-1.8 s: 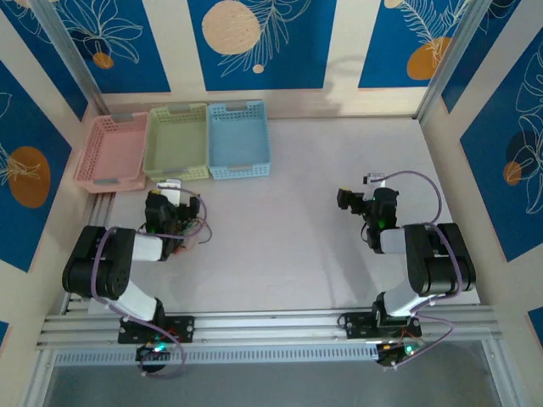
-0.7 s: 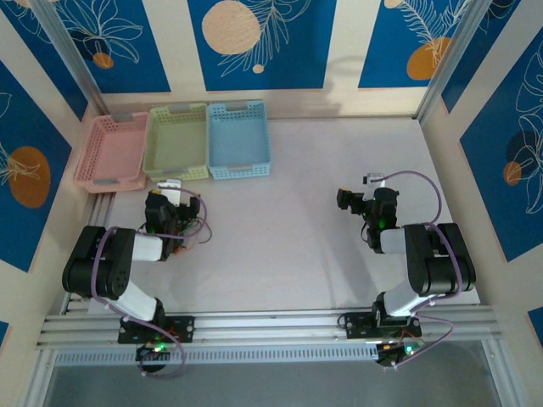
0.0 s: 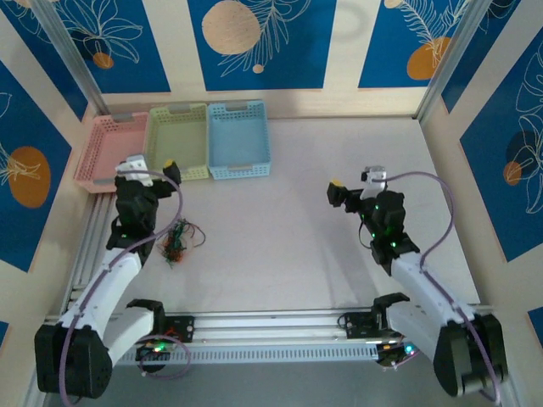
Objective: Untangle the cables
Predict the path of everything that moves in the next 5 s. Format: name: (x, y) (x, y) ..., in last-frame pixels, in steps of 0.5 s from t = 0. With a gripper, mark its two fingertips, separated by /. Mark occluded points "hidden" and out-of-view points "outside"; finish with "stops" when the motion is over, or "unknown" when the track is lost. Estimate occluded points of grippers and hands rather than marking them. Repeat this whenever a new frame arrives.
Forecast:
pink basket: (113, 151) (113, 151) (113, 151) (115, 150) (122, 150) (151, 148) (194, 147) (199, 150) stops
green basket: (177, 142) (177, 142) (178, 142) (179, 142) (184, 141) (212, 140) (255, 144) (262, 146) stops
blue basket: (238, 139) (238, 139) (239, 139) (240, 139) (245, 139) (274, 141) (318, 150) (325, 149) stops
robot's left gripper: (135, 169)/(168, 162) (127, 141)/(153, 130) (136, 146)/(157, 137) (143, 154)/(160, 148) (150, 156)/(153, 155) (179, 151)/(181, 151) (223, 152)/(225, 152) (232, 156)/(236, 156) (227, 156)/(246, 154) (175, 136)/(208, 133) (158, 217)/(186, 205)
robot's right gripper: (334, 180)/(364, 178) (321, 205)/(347, 198) (319, 206)/(345, 199) (316, 208)/(341, 200) (316, 208)/(342, 201) (316, 208)/(342, 201) (316, 209)/(341, 201) (315, 209)/(341, 201) (315, 209)/(340, 201) (315, 208)/(342, 199) (336, 201)/(362, 204)

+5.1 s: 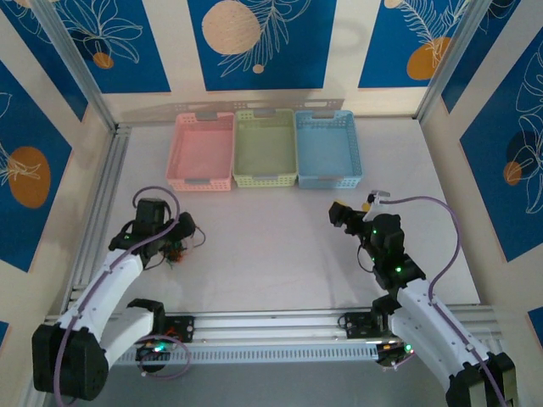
tangled cable bundle: (177, 240) (189, 244) (211, 246) (267, 251) (269, 252) (270, 252) (271, 252) (267, 245) (263, 242) stops
long black cable: (187, 235) (199, 240) (219, 238) (276, 244) (278, 246) (280, 247) (280, 247) (277, 241) stops
coiled black cable: (174, 242) (186, 246) (209, 249) (264, 254) (265, 254) (267, 255) (267, 255) (263, 249) (259, 247) stops
green cable: (176, 236) (187, 242) (210, 245) (265, 249) (266, 250) (268, 251) (269, 250) (266, 242) (262, 238) stops
robot's left gripper: (160, 235)/(187, 222) (178, 242)/(204, 235) (212, 236)/(213, 236) (267, 240)/(270, 240) (257, 231)/(280, 233) (263, 237)/(279, 242) (272, 240)/(272, 240) (268, 234)/(269, 234) (258, 233)/(259, 234) stops
robot's right gripper: (337, 201)/(363, 205) (338, 201)/(363, 205) (340, 201)/(364, 206) (342, 201)/(366, 206) (342, 201)/(366, 207) (342, 201)/(366, 207) (342, 204)/(364, 209) (304, 213)/(323, 210) (296, 231)/(313, 229) (287, 240)/(302, 236) (288, 238)/(290, 237)

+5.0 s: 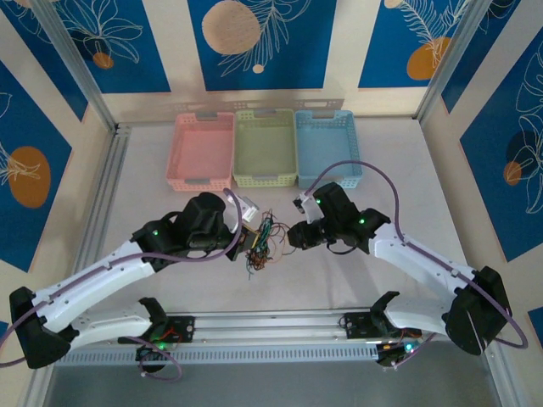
tangled cable bundle: (264, 242) (261, 229) (239, 216) (193, 224) (185, 229) (198, 234) (213, 239) (217, 240) stops
long black cable: (275, 237) (291, 221) (307, 214) (330, 211) (333, 213) (346, 180) (360, 141) (366, 124) (368, 125) (358, 135) (356, 119)
coiled black cable: (259, 246) (262, 239) (273, 243) stops
green cable: (263, 237) (261, 225) (240, 214) (195, 224) (188, 231) (202, 234) (217, 236) (221, 237) stops
robot's left gripper: (256, 235)/(257, 235) (224, 225)/(225, 225) (182, 224)/(183, 224) (146, 223)/(147, 223) (152, 224)/(153, 225) (198, 227)/(199, 228) stops
robot's right gripper: (288, 238)/(290, 238) (327, 213)/(327, 213) (366, 214)/(367, 214) (391, 215)/(391, 215) (391, 215)/(391, 215) (379, 182)/(379, 183) (393, 130)/(393, 130) (396, 94)/(396, 94) (411, 105)/(411, 105) (394, 98)/(394, 99) (389, 68)/(390, 68)

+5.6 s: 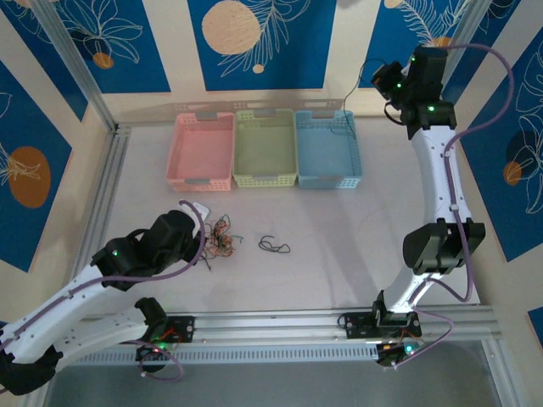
long black cable: (353, 100) (332, 136) (321, 155) stops
coiled black cable: (273, 245) (273, 245) (273, 245) (273, 245) (273, 245) (273, 245) (273, 245) (272, 243) (271, 234) (281, 211) (315, 157)
robot's right gripper: (379, 73)/(379, 74) (343, 131)/(343, 131) (337, 148)/(338, 149) (337, 136)/(349, 145) (293, 205)/(307, 210) (282, 242)/(296, 245) (282, 243)/(290, 244) (284, 245)/(284, 245) (283, 236)/(283, 236) (287, 230)/(288, 230) (335, 147)/(335, 147)

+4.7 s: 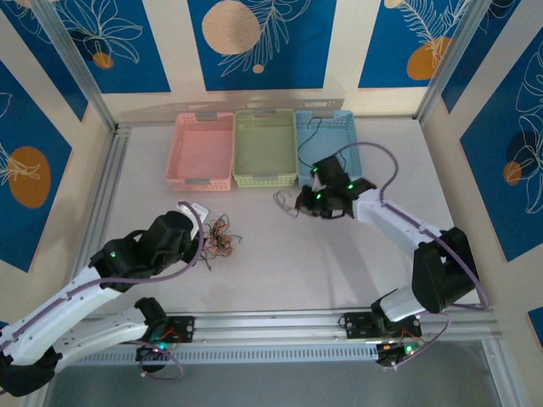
tangled cable bundle: (217, 240) (217, 240) (219, 241) (227, 243) (232, 246) (235, 250) (250, 239) (239, 241) (202, 232) (209, 230) (223, 230)
coiled black cable: (286, 203) (317, 159) hidden (333, 174) stops
green cable: (221, 237) (221, 237) (223, 238) (232, 241) (238, 244) (243, 246) (283, 226) (322, 227) (349, 218) (342, 212) (295, 194)
robot's left gripper: (198, 230)/(199, 230) (198, 230)/(199, 230) (200, 231)/(200, 231) (210, 233)/(211, 233) (209, 255)/(209, 255) (209, 259)/(209, 259) (203, 254)/(203, 254) (192, 251)/(193, 251) (156, 220)/(157, 220) (191, 234)/(192, 234) (205, 250)/(205, 250)
robot's right gripper: (298, 207)/(298, 207) (335, 138)/(335, 138) (323, 156)/(333, 162) (271, 223)/(280, 225) (254, 242)/(264, 245) (256, 239)/(256, 239) (338, 207)/(338, 208) (375, 229)/(375, 229) (404, 219)/(404, 219) (389, 195)/(389, 196) (333, 169)/(334, 170)

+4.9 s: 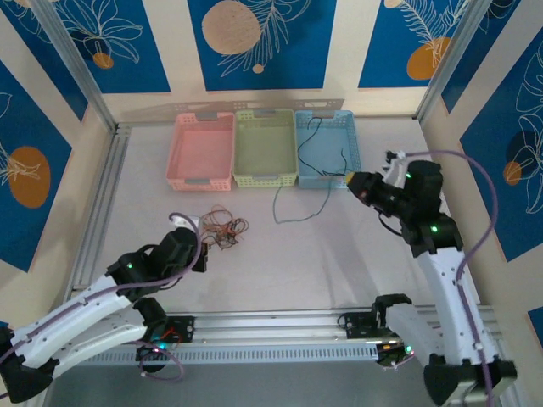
green cable: (305, 206) (254, 144) (214, 144) (197, 150) (196, 156) (199, 161) stops
robot's right gripper: (347, 178)/(348, 178) (279, 125)/(279, 125) (231, 105)/(231, 105) (219, 129)/(219, 129) (215, 144)/(223, 146) (225, 145)/(238, 147) (244, 151)/(254, 152) (258, 211)/(268, 213) (242, 235)/(251, 237) (239, 229)/(245, 230) (243, 227)/(243, 227)

